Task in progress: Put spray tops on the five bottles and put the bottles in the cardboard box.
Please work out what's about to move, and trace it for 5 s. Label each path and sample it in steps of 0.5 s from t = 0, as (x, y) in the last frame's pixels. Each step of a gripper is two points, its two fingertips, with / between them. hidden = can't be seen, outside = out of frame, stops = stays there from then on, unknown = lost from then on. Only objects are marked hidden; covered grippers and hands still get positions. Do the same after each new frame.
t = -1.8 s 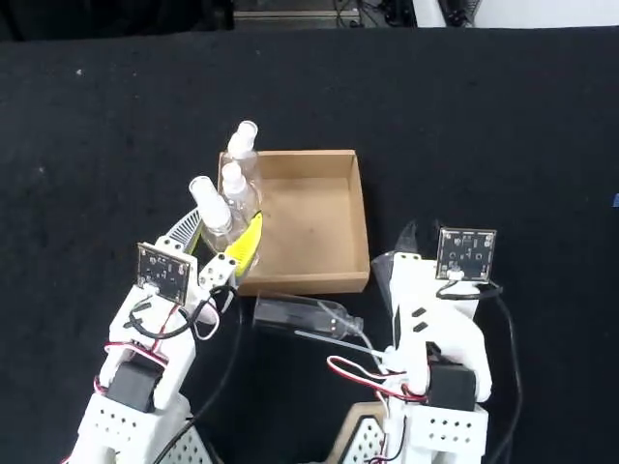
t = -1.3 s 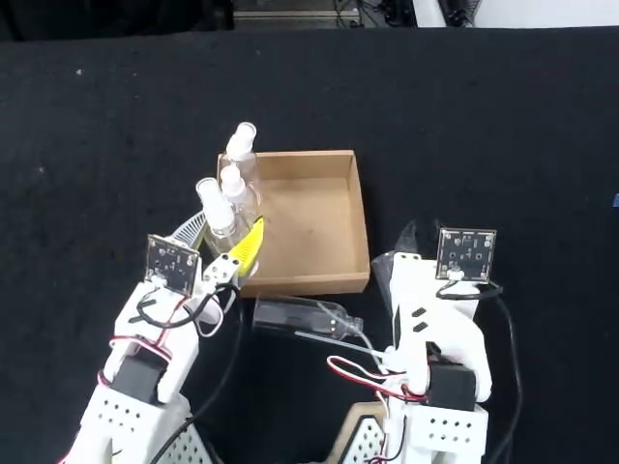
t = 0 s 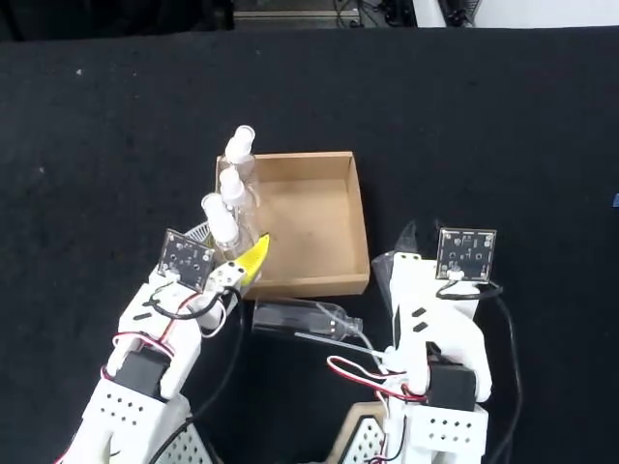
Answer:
left gripper: (217, 219)/(269, 233) (221, 222)/(273, 240) (223, 225)/(274, 246) (192, 237)/(245, 253) (157, 248)/(206, 258) (143, 249)/(176, 256) (129, 251)/(145, 255) (124, 251)/(133, 254) stops
right gripper: (413, 221)/(436, 220) (413, 221)/(436, 220) (413, 221)/(436, 220) (413, 221)/(436, 220) (400, 224)/(421, 223) (367, 232)/(382, 229) (333, 239)/(343, 235) (302, 245)/(310, 240) (286, 243)/(294, 239) (255, 259)/(263, 253) (258, 256)/(266, 250)

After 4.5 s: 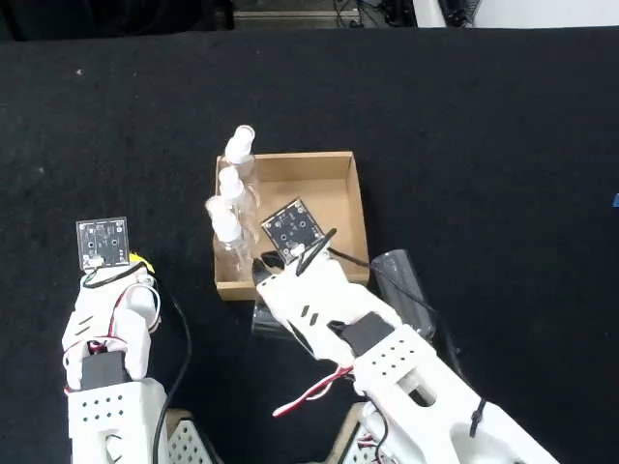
left gripper: (124, 251)/(133, 254) (124, 251)/(133, 254) (124, 251)/(133, 254) (124, 251)/(133, 254) (120, 257)/(131, 259) (111, 253)/(133, 257) (126, 230)/(176, 249) (291, 273)/(303, 319) (311, 289)/(320, 346) (313, 294)/(323, 356) (309, 293)/(321, 358)
right gripper: (255, 259)/(263, 253) (258, 256)/(266, 250) (269, 248)/(277, 244) (300, 244)/(317, 236) (374, 267)/(389, 261) (438, 289)/(452, 285) (469, 306)/(482, 304) (519, 315)/(534, 314) outside outside outside

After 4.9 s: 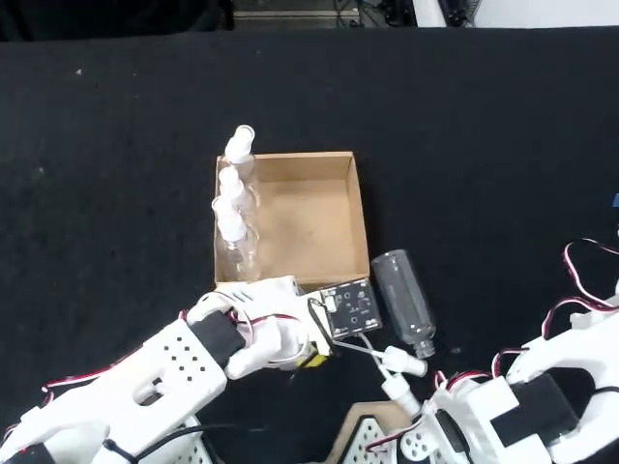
clear plastic bottle: hidden hidden hidden hidden hidden hidden hidden hidden (271, 331) hidden (62, 304)
white spray top with straight tube: (379, 354) (373, 354) (371, 357) (369, 359) (356, 351) (347, 348) (351, 348) stops
left gripper: (311, 292)/(324, 356) (301, 298)/(311, 368) (295, 302)/(301, 371) (292, 304)/(297, 371) (290, 306)/(294, 377) (289, 311)/(292, 375) (281, 320)/(281, 378) (269, 317)/(266, 368) (216, 296)/(229, 336) (100, 270)/(140, 290) (48, 299)/(89, 310)
right gripper: outside outside outside outside outside outside outside outside outside (551, 300)/(576, 300) (467, 309)/(494, 304)

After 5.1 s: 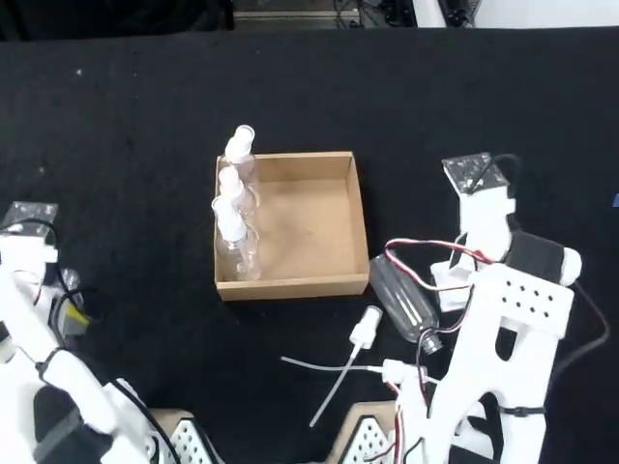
clear plastic bottle: (62, 304) (64, 314) (66, 321) (68, 299) (70, 265) (70, 264) (71, 263) (71, 263) (67, 246) (76, 203) (153, 167)
left gripper: (41, 307)/(81, 317) (37, 322)/(74, 335) (36, 331)/(70, 346) (43, 314)/(83, 326) (54, 291)/(100, 293) (56, 292)/(102, 288) (58, 294)/(103, 284) (58, 294)/(103, 284) (54, 274)/(101, 265) (63, 227)/(115, 222) (146, 188)/(205, 197)
right gripper: (446, 311)/(474, 305) (446, 311)/(474, 305) (445, 311)/(473, 305) (428, 319)/(459, 311) (398, 332)/(429, 321) (377, 336)/(405, 326) (362, 338)/(385, 331) (366, 338)/(385, 332) (375, 310)/(393, 304) (395, 240)/(418, 232) (426, 173)/(465, 164)

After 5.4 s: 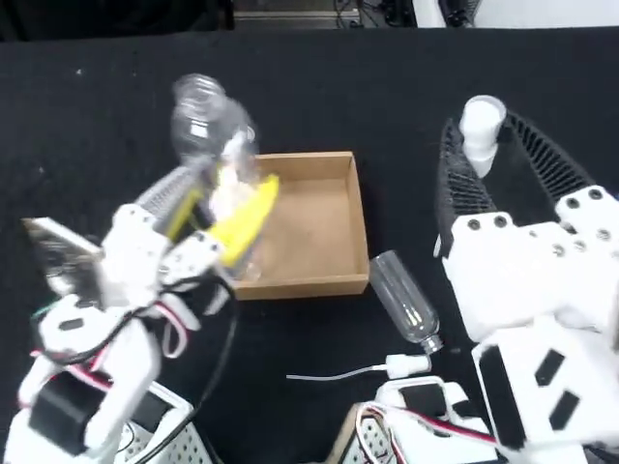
clear plastic bottle: (215, 137) (316, 201) (342, 235) (344, 246) (344, 246) (343, 248) (343, 250) (344, 249) (350, 258) (365, 281) (369, 289)
white spray top with straight tube: (477, 147) (499, 128) (487, 107) (456, 101) (422, 100) (387, 140) (364, 186) (352, 210) (363, 219) (392, 246) (398, 257)
left gripper: (213, 157)/(277, 177) (302, 200)/(355, 228) (327, 227)/(376, 259) (331, 237)/(379, 269) (331, 237)/(379, 269) (331, 239)/(377, 272) (331, 239)/(375, 274) (330, 239)/(375, 272) (337, 246)/(383, 281) (354, 262)/(395, 305) (357, 266)/(398, 312)
right gripper: (451, 120)/(503, 110) (483, 96)/(546, 96) (476, 68)/(536, 75) (446, 61)/(502, 67) (411, 60)/(462, 63) (370, 113)/(416, 107) (360, 184)/(408, 167) (365, 237)/(420, 208) (343, 259)/(405, 223) (341, 267)/(409, 230) (340, 273)/(405, 244)

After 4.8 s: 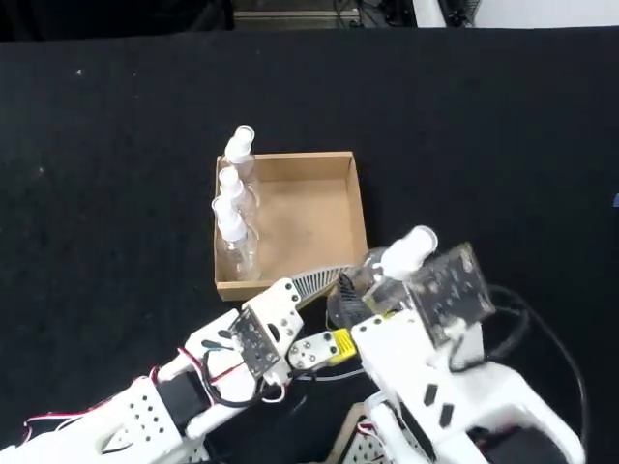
clear plastic bottle: (370, 290) (368, 288) (366, 286) (363, 284) (361, 283) (361, 282) (361, 265) (355, 221) (350, 177) (337, 172) (329, 179)
white spray top with straight tube: (401, 257) (393, 258) (385, 259) (377, 259) (373, 256) (372, 252) (375, 233) (376, 186) (376, 138) (355, 134) (338, 143)
left gripper: (359, 268)/(399, 313) (355, 264)/(397, 309) (351, 260)/(396, 306) (348, 257)/(394, 303) (346, 260)/(395, 305) (343, 264)/(398, 310) (335, 269)/(386, 312) (318, 280)/(356, 311) (301, 291)/(326, 310) (304, 294)/(325, 307) (308, 294)/(328, 305)
right gripper: (341, 274)/(406, 244) (338, 273)/(402, 245) (335, 272)/(398, 246) (331, 272)/(394, 247) (328, 271)/(390, 246) (329, 270)/(389, 244) (332, 249)/(391, 227) (333, 201)/(386, 187) (335, 153)/(382, 146) (319, 150)/(364, 143) (310, 162)/(353, 152)

